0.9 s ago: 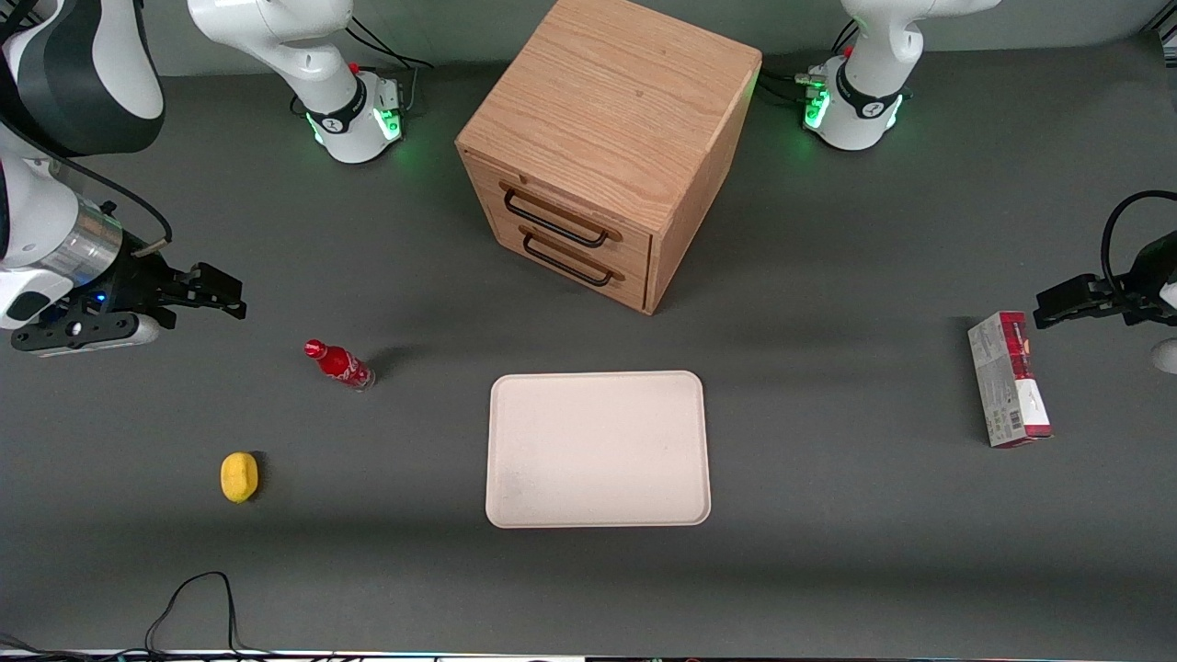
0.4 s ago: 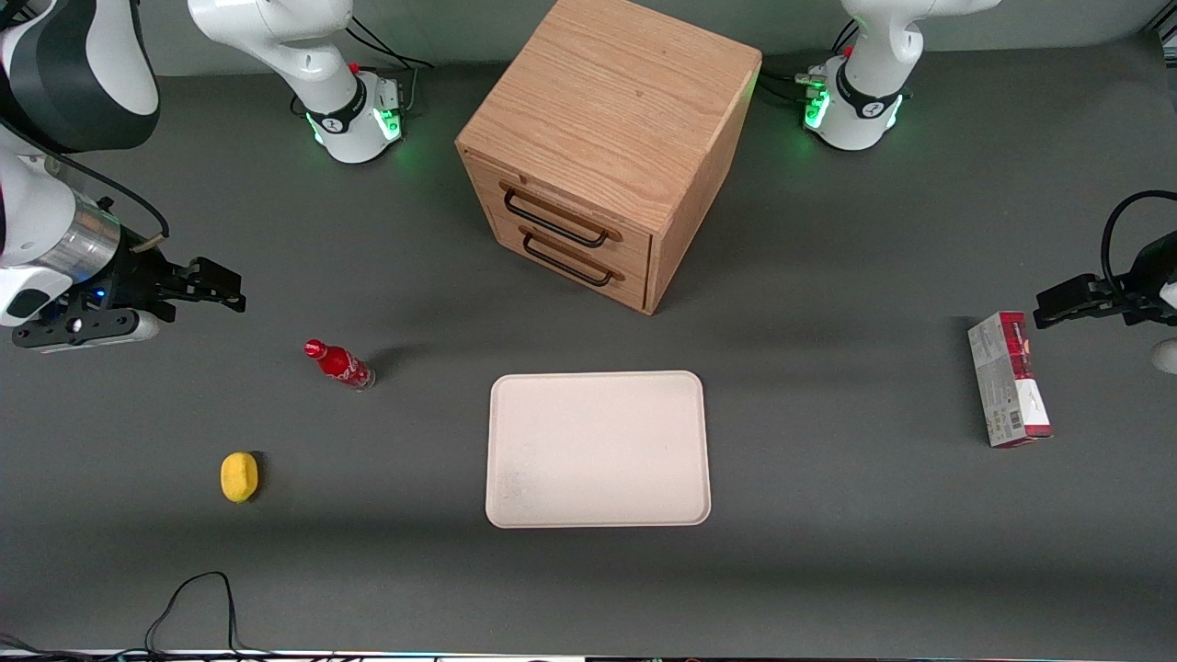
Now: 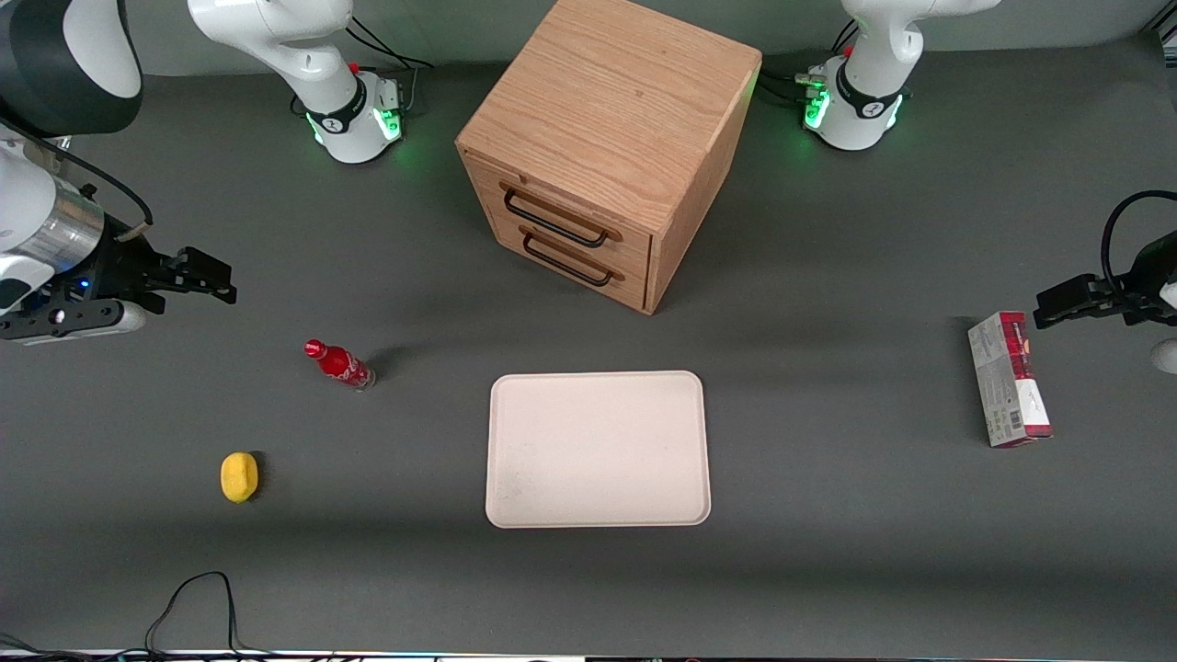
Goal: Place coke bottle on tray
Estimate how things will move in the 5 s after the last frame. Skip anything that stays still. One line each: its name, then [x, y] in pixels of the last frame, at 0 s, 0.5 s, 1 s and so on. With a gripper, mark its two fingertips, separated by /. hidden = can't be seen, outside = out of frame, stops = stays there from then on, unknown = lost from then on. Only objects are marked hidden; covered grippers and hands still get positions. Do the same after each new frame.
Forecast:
red coke bottle: [340, 364] [340, 364] [340, 364] [340, 364] [340, 364] [340, 364] [340, 364] [338, 361] [309, 345] [272, 339] [354, 398]
gripper: [167, 307]/[232, 298] [183, 286]/[249, 274] [197, 279]/[262, 268] [249, 335]/[305, 329] [281, 364]/[333, 360] [291, 363]/[341, 359] [298, 362]/[340, 358] [313, 362]/[328, 361] [274, 345]/[292, 343] [210, 333]/[230, 331] [335, 406]/[354, 410]

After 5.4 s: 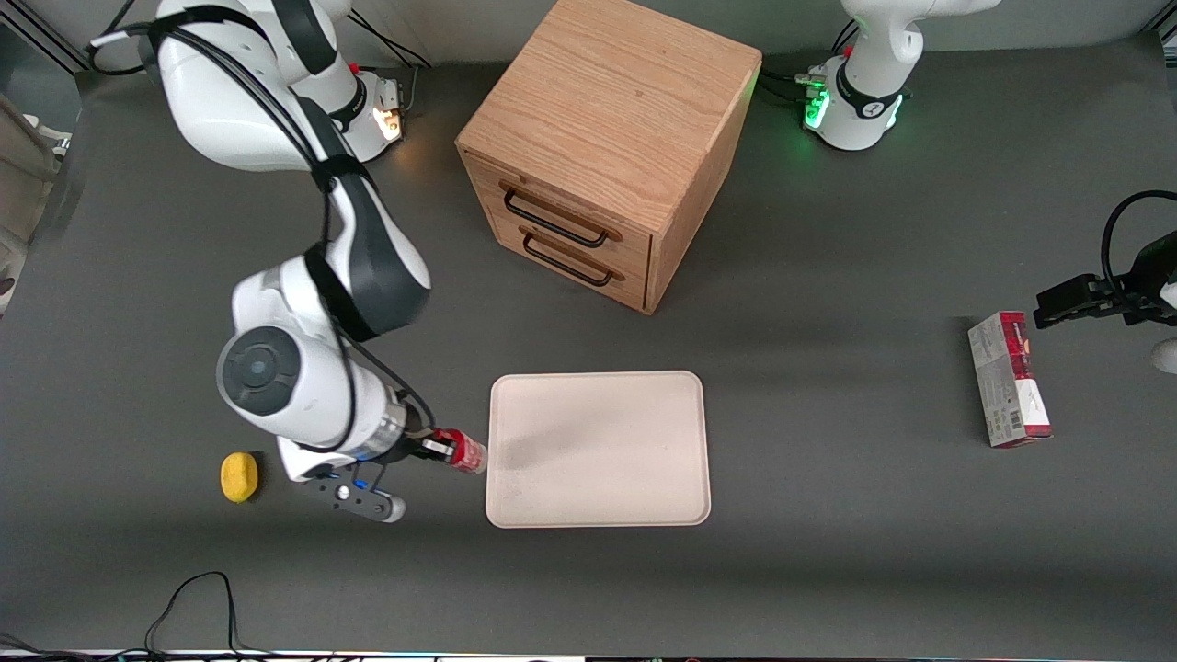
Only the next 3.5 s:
red coke bottle: [456, 451] [496, 472] [502, 476] stops
gripper: [426, 449]/[443, 455] [468, 467]/[484, 473] [473, 470]/[489, 476] [476, 471]/[497, 478] [450, 463]/[504, 480] [311, 408]/[373, 413] [195, 304]/[258, 296] [171, 267]/[235, 259]

